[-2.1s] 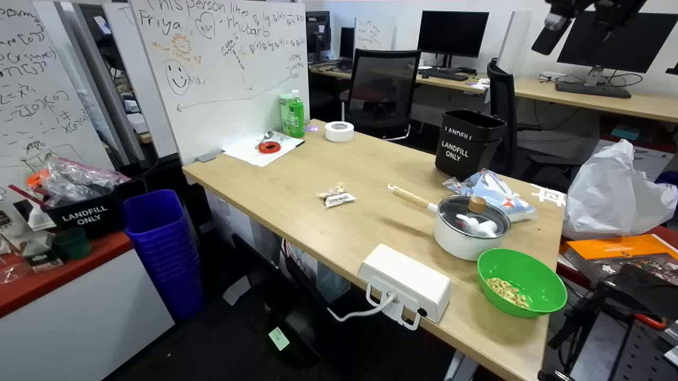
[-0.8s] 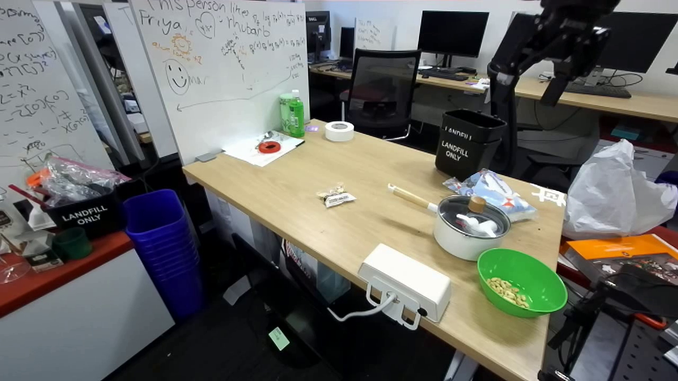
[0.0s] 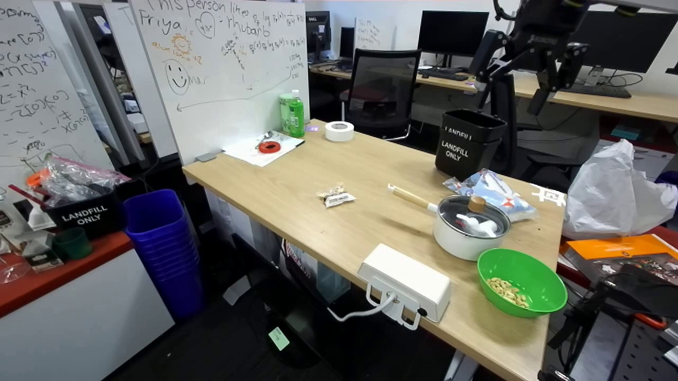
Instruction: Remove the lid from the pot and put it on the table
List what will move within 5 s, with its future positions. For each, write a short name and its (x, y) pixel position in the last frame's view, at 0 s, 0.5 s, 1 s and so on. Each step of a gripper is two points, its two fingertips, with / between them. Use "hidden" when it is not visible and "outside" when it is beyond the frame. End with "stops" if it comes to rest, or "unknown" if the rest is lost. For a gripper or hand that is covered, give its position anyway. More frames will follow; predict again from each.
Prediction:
gripper: (528, 112)/(480, 106) (514, 131)/(465, 123) (513, 130)/(464, 121) (497, 143)/(455, 128) (489, 147)/(452, 129) (489, 159)/(452, 142) (473, 181)/(444, 165) (471, 181)/(443, 164) (481, 192)/(461, 176) (490, 207)/(473, 191) (488, 213)/(471, 196)

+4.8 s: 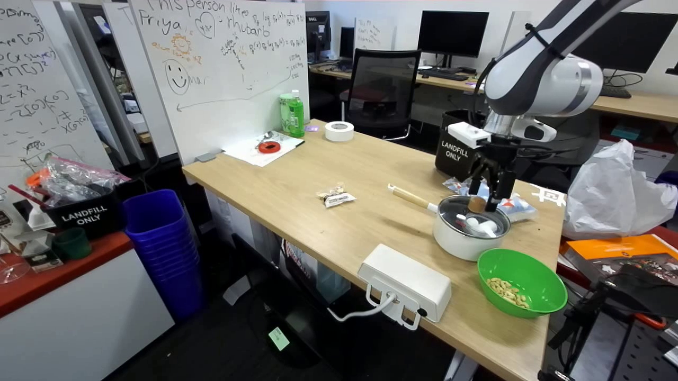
glass lid with wooden knob: (474, 216) (473, 216) (472, 215) (472, 214) (476, 212) (470, 204) (446, 207) (418, 209) (395, 215) (382, 215) (378, 216)
gripper: (489, 211)/(473, 194) (486, 216)/(470, 199) (477, 212)/(469, 203) (476, 211)/(470, 203) (481, 208)/(474, 201) (476, 200)/(468, 192) (453, 203)/(442, 195) (426, 204)/(413, 196) (401, 210)/(388, 204) (388, 212)/(377, 208) (383, 211)/(375, 206)

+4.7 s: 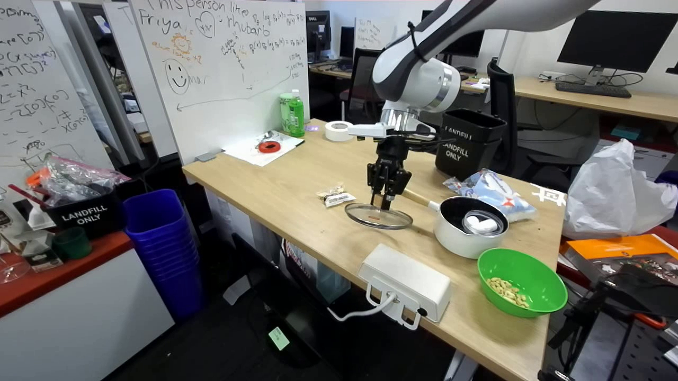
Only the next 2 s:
gripper: (385, 210)/(375, 206) (381, 210)/(374, 205) (386, 211)/(376, 203) (400, 211)/(382, 201) (426, 187)/(396, 183)

